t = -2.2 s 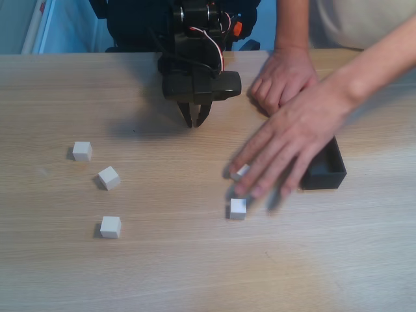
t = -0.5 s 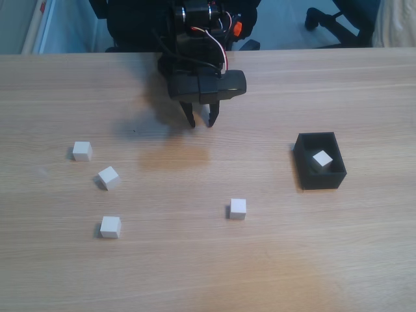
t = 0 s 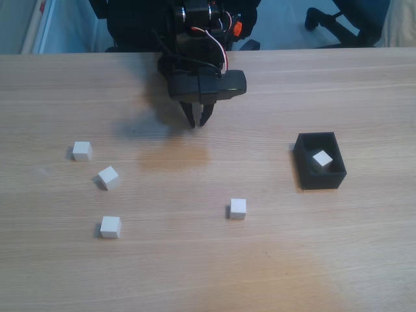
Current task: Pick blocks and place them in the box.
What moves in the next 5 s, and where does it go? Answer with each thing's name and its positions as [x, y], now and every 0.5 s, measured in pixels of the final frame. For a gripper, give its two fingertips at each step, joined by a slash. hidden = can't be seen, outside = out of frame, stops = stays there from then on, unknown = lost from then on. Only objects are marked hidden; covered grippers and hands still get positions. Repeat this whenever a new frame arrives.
white cube: [238, 209] [238, 209] [238, 209] [238, 209] [238, 209] [238, 209] [234, 209] [245, 193] [293, 156] [324, 140] [315, 164]
gripper: [195, 126]/[196, 126] [193, 126]/[193, 126] [214, 128]/[219, 128] [237, 147]/[260, 145] [239, 182]/[262, 179] [229, 207]/[259, 205] [225, 221]/[243, 221] [235, 213]/[243, 213] [297, 163]/[306, 161] [324, 149]/[341, 144] [290, 148]/[302, 146]

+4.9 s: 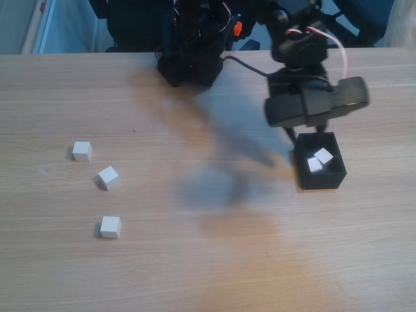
white cube: [110, 227] [110, 227] [110, 227] [110, 227] [110, 227] [110, 227] [125, 217] [162, 194] [216, 165] [294, 127] [320, 135]
gripper: [304, 147]/[317, 145] [212, 156]/[230, 156] [152, 163]/[170, 164] [112, 192]/[131, 195] [102, 215]/[124, 219] [97, 231]/[119, 235] [100, 235]/[117, 238] [118, 223]/[126, 224] [223, 171]/[231, 170] [307, 125]/[315, 122] [326, 125]/[342, 119]

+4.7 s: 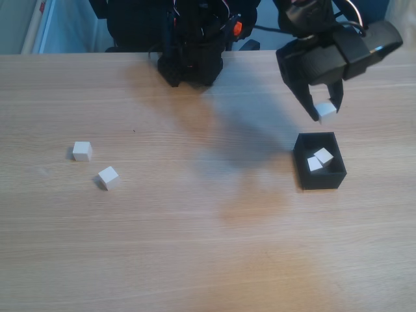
white cube: [323, 157] [327, 164] [328, 167] stops
white cube: [326, 112] [316, 150] [323, 153] stops
white cube: [109, 178] [109, 178] [109, 178] [109, 178] [109, 178] [109, 178] [109, 178] [109, 181] [165, 166] [259, 127] [315, 114]
gripper: [323, 121]/[331, 118] [325, 126]/[345, 118] [236, 152]/[256, 150] [152, 150]/[170, 154] [124, 150]/[140, 156] [105, 171]/[122, 178] [102, 178]/[119, 185] [109, 178]/[116, 180] [166, 164]/[174, 165] [284, 121]/[291, 118] [316, 117]/[322, 112]

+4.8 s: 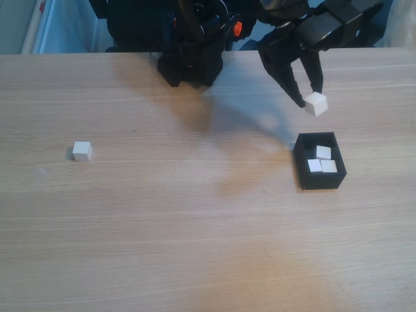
white cube: [315, 104] [314, 130] [313, 155] stops
gripper: [309, 109]/[315, 104] [318, 134]/[326, 129] [299, 145]/[310, 140] [204, 146]/[218, 146] [137, 128]/[151, 131] [99, 129]/[115, 134] [75, 144]/[92, 149] [74, 148]/[91, 153] [79, 156]/[95, 160] [84, 155]/[92, 157] [153, 135]/[161, 135]

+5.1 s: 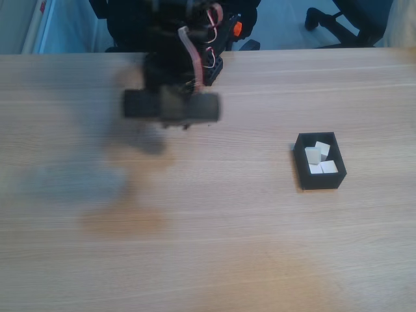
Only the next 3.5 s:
white cube: hidden hidden [312, 125] [330, 147] [332, 165] stops
gripper: [174, 131]/[182, 131] [264, 127]/[272, 124] [311, 133]/[318, 129] [329, 148]/[341, 142] [278, 135]/[279, 135] [210, 127]/[210, 127] [195, 128]/[195, 128] [193, 126]/[193, 126]

